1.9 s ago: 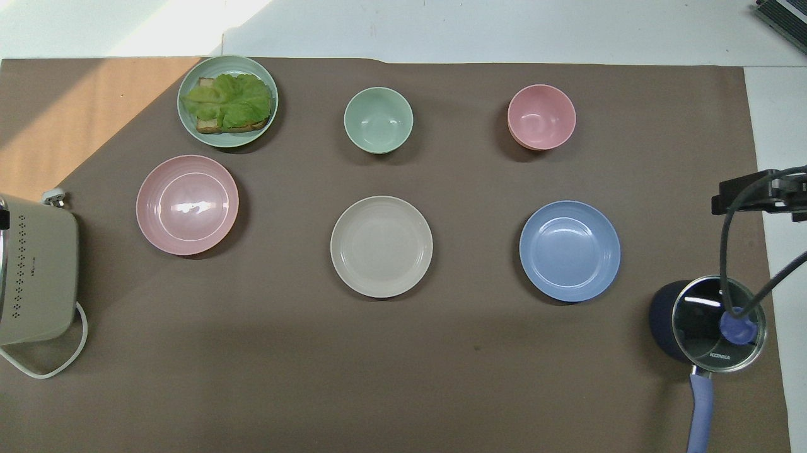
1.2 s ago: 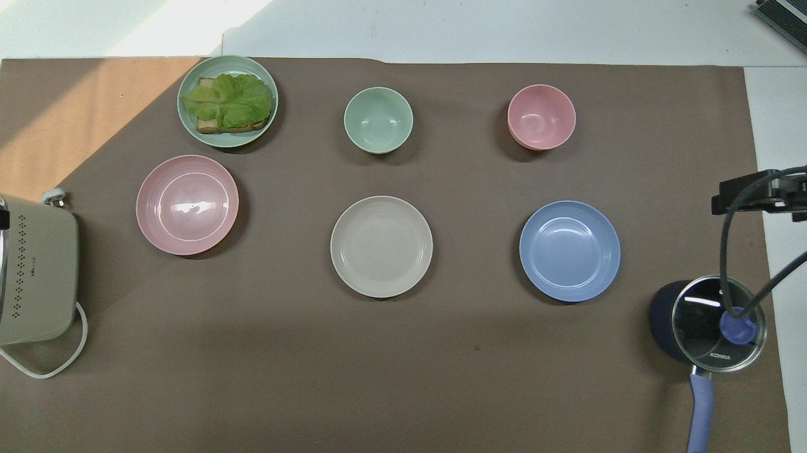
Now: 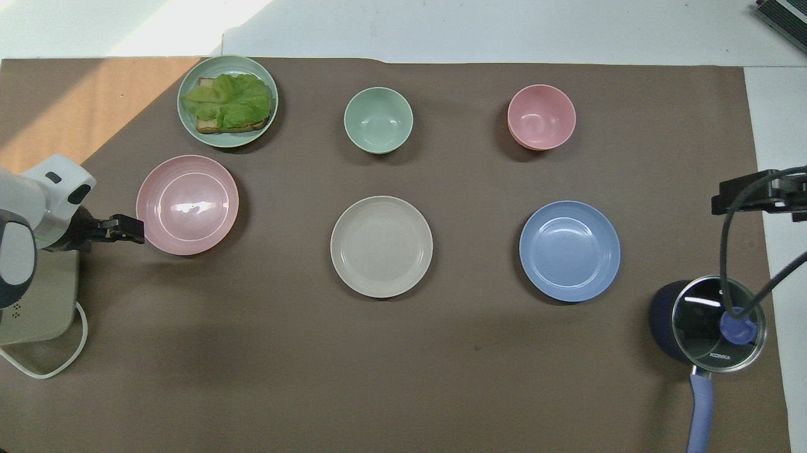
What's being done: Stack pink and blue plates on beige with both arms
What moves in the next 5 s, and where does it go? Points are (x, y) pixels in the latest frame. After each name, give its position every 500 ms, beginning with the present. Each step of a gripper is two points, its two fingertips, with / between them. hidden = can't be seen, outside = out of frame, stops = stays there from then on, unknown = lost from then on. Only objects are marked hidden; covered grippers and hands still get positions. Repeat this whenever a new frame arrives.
pink plate: (187, 205) (187, 205) (183, 210) (182, 219) (193, 220) (276, 226) (354, 236) (378, 242) stops
robot's left gripper: (137, 236)/(87, 245) (146, 229)/(100, 238) (147, 233)/(116, 240) (134, 235)/(130, 236) (127, 232)/(125, 233) (263, 249)/(261, 250) (330, 256)/(327, 257) (314, 231)/(278, 248) (173, 202)/(117, 209) (86, 225)/(18, 228) (54, 212)/outside
robot's right gripper: (796, 212)/(718, 205) (796, 212)/(718, 205) (796, 212)/(718, 205) (796, 211)/(718, 205) (796, 211)/(719, 205) (796, 211)/(719, 205) (797, 202)/(721, 195) (748, 204)/(681, 198) (679, 224)/(626, 223) (657, 246)/(611, 247) (640, 253)/(604, 252)

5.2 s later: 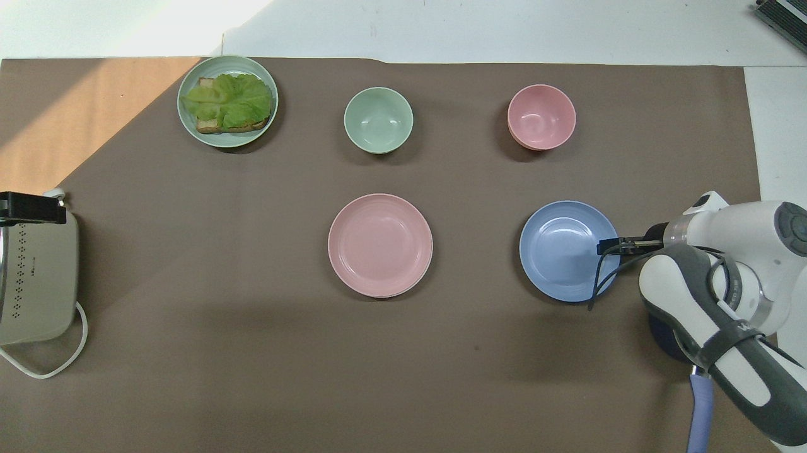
blue plate: (570, 250) (569, 250) (545, 236) (456, 238) (408, 246) (386, 244) (379, 235) (378, 238) stops
robot's right gripper: (630, 253)/(606, 253) (617, 249)/(615, 249) (591, 238)/(589, 238) (500, 247)/(498, 247) (450, 255)/(448, 255) (435, 242)/(433, 242) (433, 245)/(431, 245) (433, 246)/(430, 245) (463, 234)/(425, 227) (603, 213)/(551, 199) (721, 217)/(657, 203)

